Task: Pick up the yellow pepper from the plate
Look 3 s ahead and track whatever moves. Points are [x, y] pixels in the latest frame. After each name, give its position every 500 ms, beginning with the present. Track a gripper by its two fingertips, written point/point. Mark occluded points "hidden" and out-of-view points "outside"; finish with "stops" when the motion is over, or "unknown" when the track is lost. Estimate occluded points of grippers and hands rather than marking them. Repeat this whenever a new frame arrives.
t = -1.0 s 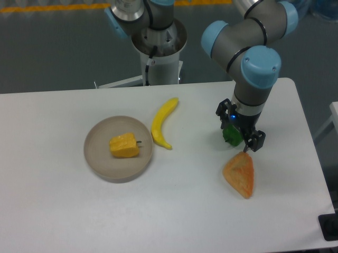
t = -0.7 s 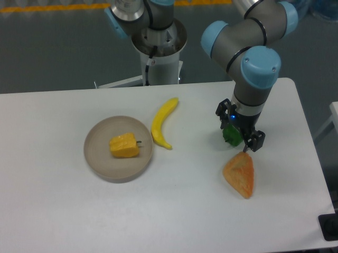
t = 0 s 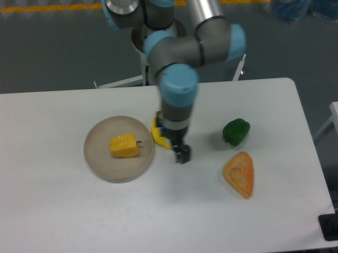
yellow bell pepper: [125, 145] [125, 145] [125, 145] [124, 147] [136, 150] [186, 139] [214, 134]
gripper: [179, 160]/[164, 136] [135, 157]/[126, 133] [129, 155]/[121, 131] [127, 147]/[125, 140] [142, 148]/[140, 145] [189, 138]/[186, 134] [228, 134]/[225, 131]

